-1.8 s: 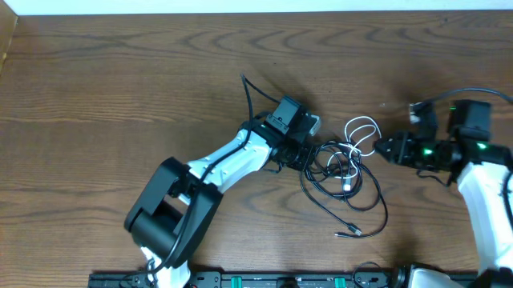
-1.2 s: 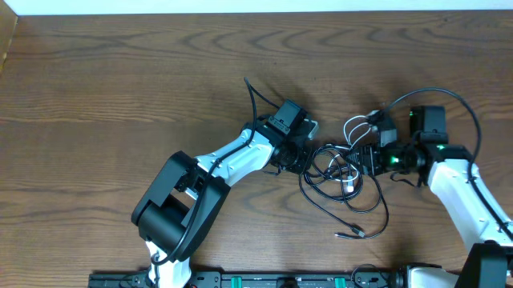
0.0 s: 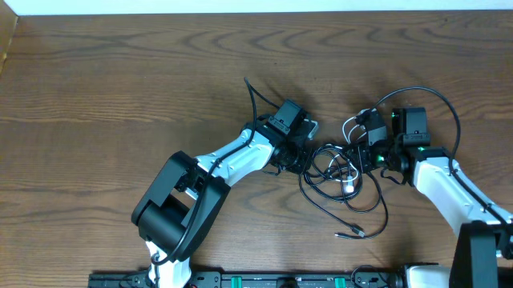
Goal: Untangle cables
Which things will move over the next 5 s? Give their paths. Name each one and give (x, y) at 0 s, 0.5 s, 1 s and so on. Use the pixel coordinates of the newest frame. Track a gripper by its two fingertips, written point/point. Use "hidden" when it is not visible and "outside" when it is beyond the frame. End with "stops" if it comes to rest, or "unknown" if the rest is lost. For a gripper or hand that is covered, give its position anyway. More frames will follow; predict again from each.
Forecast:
white cable: (352, 148) (352, 152) (363, 137) (421, 116) (362, 128) (347, 133) stops
robot's right gripper: (344, 151)/(351, 148) (343, 150)/(343, 150) (369, 121)/(369, 121) (482, 62)/(482, 62) outside (484, 55)/(493, 60) (359, 128)/(373, 129) (350, 161)/(361, 166) (346, 165)/(355, 173) (348, 159)/(357, 167) (347, 134)/(366, 141)

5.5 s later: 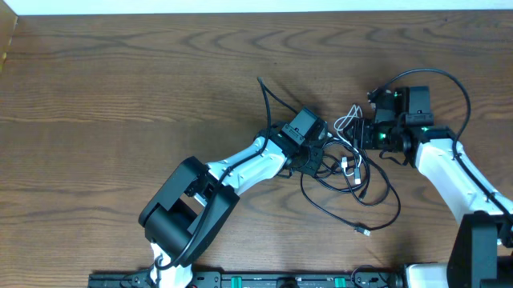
black cable: (349, 178) (349, 178) (348, 179) (344, 188) (341, 197) (339, 199) (334, 202) (327, 206) (333, 209) (333, 210) (357, 169)
white cable: (350, 136) (347, 134) (350, 136) (344, 142) (339, 148) (338, 148) (334, 148) (328, 149) (334, 150) (336, 148) (356, 120)
robot's left gripper: (313, 162)/(314, 162) (313, 162)/(314, 163) (312, 163)/(313, 163) (308, 169)/(309, 169) (301, 183)/(303, 183) (301, 183)/(302, 183) (292, 190)/(293, 190) (284, 189)/(286, 190) (292, 189)/(303, 191) (285, 186)/(314, 193) (285, 186)/(314, 193)
robot's right gripper: (345, 131)/(362, 132) (342, 141)/(346, 141) (364, 124)/(364, 124) (372, 123)/(380, 125) (334, 150)/(347, 149) (334, 166)/(336, 166) (353, 150)/(353, 150) (419, 138)/(419, 138) (370, 151)/(384, 161) (343, 169)/(354, 171) (355, 154)/(355, 154)

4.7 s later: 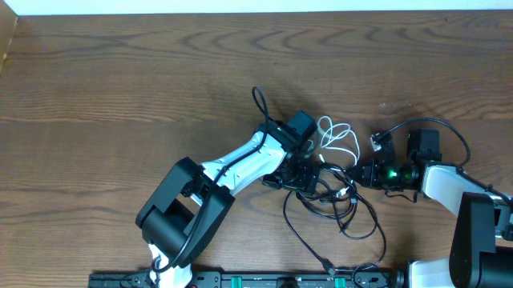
black cable: (333, 209) (373, 142) (360, 157) (373, 147) (365, 165) (359, 173) (354, 177) (342, 168) (329, 159) (325, 159) (322, 158)
white cable: (339, 146) (367, 102) (386, 110) (381, 104) (357, 157) (351, 175) (350, 179) (336, 168) (322, 156) (319, 154) (317, 154)
robot's left gripper: (285, 186)/(314, 193) (285, 186)/(314, 193) (285, 186)/(314, 193) (285, 186)/(314, 192) (286, 184)/(315, 191) (290, 180)/(319, 187) (324, 176)/(326, 176) (307, 166)/(309, 165) (298, 161)/(299, 160) (294, 162)/(295, 162) (291, 167)/(292, 166)
robot's right gripper: (348, 173)/(348, 173) (379, 101)/(379, 101) (378, 108)/(378, 108) (377, 107)/(377, 107) (373, 91)/(373, 91) (357, 162)/(361, 162) (352, 170)/(376, 172) (346, 181)/(365, 184) (329, 187)/(346, 198) (322, 179)/(335, 189) (350, 177)/(350, 177)

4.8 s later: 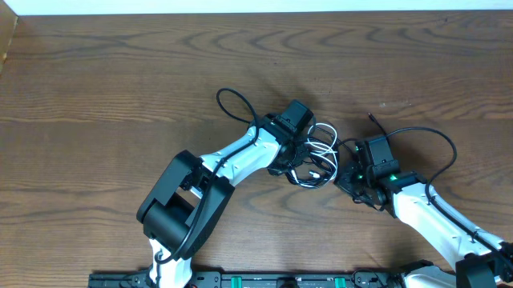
black cable: (324, 159) (320, 157) (320, 157) (316, 152) (311, 147) (320, 158) (318, 157) (318, 157) (313, 156) (310, 157) (304, 153)
white cable: (319, 154) (315, 154) (317, 153) (314, 152) (310, 152) (358, 151) (329, 152) (328, 152) (324, 150) (323, 151) (325, 138)
robot's left gripper: (293, 164)/(295, 163) (290, 167)/(292, 167) (290, 168)/(291, 167) (290, 168)/(291, 168) (289, 169)/(291, 168) (287, 173)/(288, 173) (281, 170)/(282, 170) stops
robot's right gripper: (341, 182)/(341, 182) (329, 185)/(335, 188) (333, 173)/(338, 176) (329, 166)/(334, 169) (326, 161)/(326, 161) (394, 163)/(394, 163) (397, 164)/(406, 170) (339, 167)/(354, 170) (329, 152)/(344, 152) (329, 156)/(335, 156) (349, 129)/(349, 129)

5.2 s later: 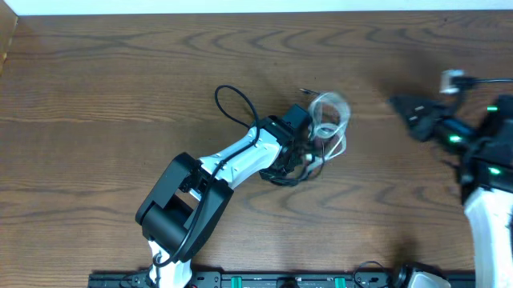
white cable: (327, 128) (319, 140) (313, 149) (313, 149) (311, 146) (339, 127) (343, 145) (342, 150) (338, 150) (337, 149) (346, 149)
robot's left gripper: (281, 170)/(282, 170) (281, 170)/(282, 170) (285, 175)/(287, 175) (289, 180)/(291, 180) (290, 181)/(291, 180) (290, 181)/(291, 180) (279, 182)/(310, 173) (282, 177)/(314, 167) (275, 181)/(306, 168) stops
robot's right gripper: (396, 96)/(396, 96) (416, 106)/(418, 107) (343, 154)/(355, 154) (320, 148)/(335, 145) (317, 138)/(323, 137) (346, 122)/(346, 122) (386, 135)/(386, 135) (371, 167)/(372, 168) (347, 167)/(368, 187) (343, 155)/(355, 184) (329, 146)/(335, 181)

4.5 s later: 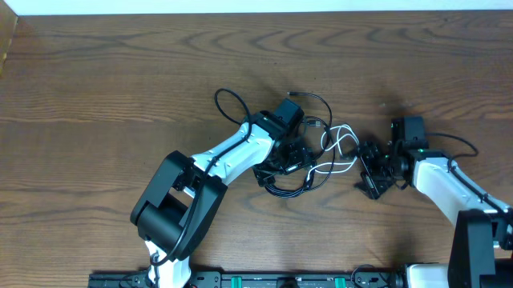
black cable: (299, 155) (298, 155) (297, 156) (296, 155) (292, 152) (289, 150) (289, 149) (289, 149) (289, 149) (289, 149) (317, 172)
white cable: (337, 149) (346, 149) (355, 150) (362, 153) (359, 164) (323, 158) (323, 161) (323, 161) (324, 161) (325, 162) (345, 165)
robot's left gripper: (275, 181)/(306, 168) (275, 181)/(306, 168) (275, 181)/(306, 168) (275, 181)/(306, 168) (272, 179)/(295, 170) (263, 156)/(297, 152) (283, 167)/(301, 172) (284, 169)/(305, 175) (278, 159)/(306, 164) (280, 158)/(308, 162) (280, 156)/(311, 161)
robot's right gripper: (343, 155)/(355, 184) (329, 146)/(335, 181) (333, 160)/(333, 160) (401, 144)/(401, 144) (454, 157)/(454, 157) (431, 173)/(447, 189) (424, 168)/(446, 189) (402, 164)/(426, 182) (347, 171)/(364, 177) (336, 168)/(336, 168) (362, 164)/(362, 164)

